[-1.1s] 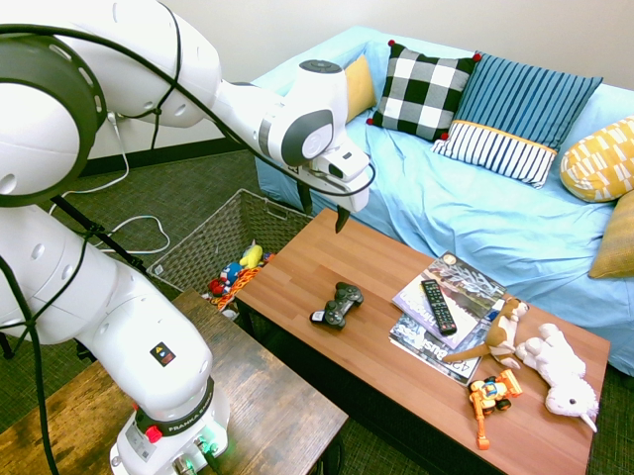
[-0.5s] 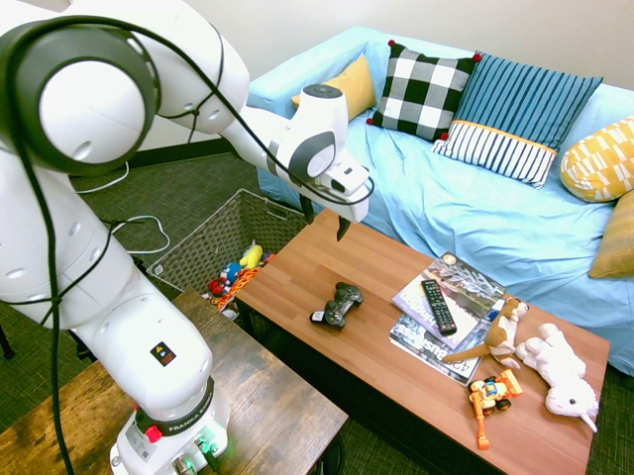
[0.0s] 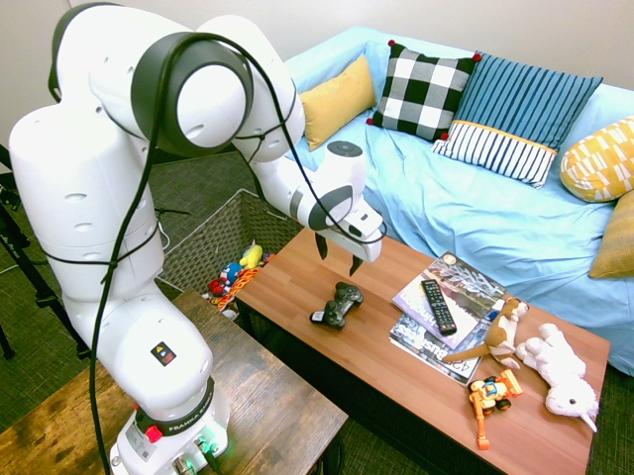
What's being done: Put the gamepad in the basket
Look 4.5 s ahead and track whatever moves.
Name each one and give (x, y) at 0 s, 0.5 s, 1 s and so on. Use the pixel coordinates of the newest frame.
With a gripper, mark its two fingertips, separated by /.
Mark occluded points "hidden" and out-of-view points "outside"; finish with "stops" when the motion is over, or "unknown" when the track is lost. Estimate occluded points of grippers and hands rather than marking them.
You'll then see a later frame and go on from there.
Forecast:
black gamepad: (340, 306) (340, 306) (340, 306) (339, 306) (339, 303) (345, 284) (316, 228) (281, 207) (258, 215) (247, 223)
robot gripper: (323, 259)/(351, 276) (329, 281)/(354, 297) (327, 294)/(352, 311) (329, 298)/(349, 313) (333, 297)/(349, 309) (339, 278)/(355, 291) (310, 222)/(326, 234) (276, 200)/(291, 211) (253, 208)/(267, 219) (243, 216)/(257, 226)

